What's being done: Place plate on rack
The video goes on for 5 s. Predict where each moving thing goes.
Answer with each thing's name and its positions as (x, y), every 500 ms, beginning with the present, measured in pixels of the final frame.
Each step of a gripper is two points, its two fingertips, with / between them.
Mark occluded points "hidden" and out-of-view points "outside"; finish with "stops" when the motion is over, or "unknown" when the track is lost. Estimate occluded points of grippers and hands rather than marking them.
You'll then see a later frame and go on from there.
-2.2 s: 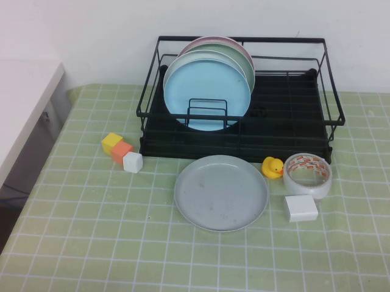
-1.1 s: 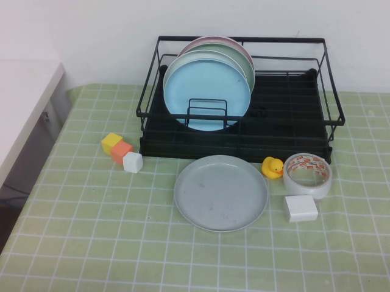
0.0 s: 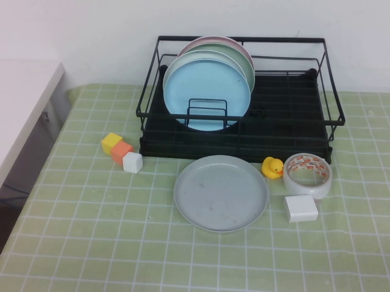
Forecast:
grey plate: (221, 193) (221, 193) (221, 193) (221, 193) (221, 193) (225, 195) (230, 182) (245, 169) (237, 148) (231, 142) (226, 116)
robot's left gripper: outside (30, 137)/(30, 137) (116, 128)/(140, 133) (175, 174)/(196, 178) (179, 200)/(198, 202) (195, 206)/(195, 206) (190, 176)/(190, 176) (195, 156)/(195, 156) (174, 139)/(174, 139) (172, 137)/(172, 137) (139, 121)/(171, 124)
robot's right gripper: outside outside outside outside outside outside outside outside (337, 131)/(349, 120) (249, 146)/(256, 139) (247, 120)/(250, 114)

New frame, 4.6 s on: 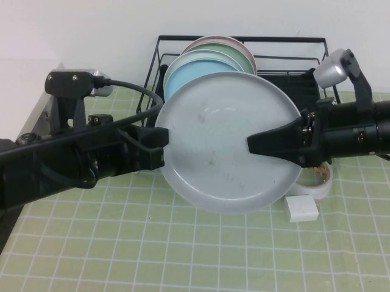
grey plate: (230, 142) (225, 109) (197, 52) (203, 61) (208, 69) (207, 90) (206, 104) stops
robot's left gripper: (170, 136)/(171, 136) (122, 112)/(154, 111) (99, 199)/(99, 199) (105, 227)/(105, 227) (105, 229)/(105, 229) (105, 231)/(105, 231) (94, 249)/(94, 249) (55, 257)/(55, 257) (40, 240)/(40, 240) stops
robot's right gripper: (249, 144)/(253, 140) (246, 106)/(250, 99) (216, 49)/(218, 41) (223, 66)/(225, 61) (225, 66)/(228, 60) (222, 73)/(230, 58) (252, 43)/(255, 38) outside outside outside outside

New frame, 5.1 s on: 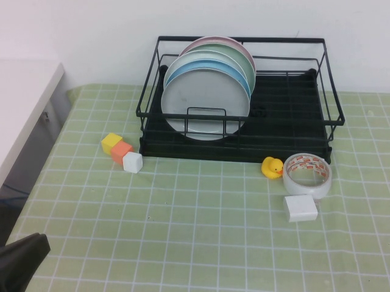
robot's left gripper: (42, 242)/(42, 242) (51, 254)/(51, 254) (59, 267)/(59, 267) (65, 277)/(65, 277) (68, 283)/(68, 283) outside outside outside outside stops

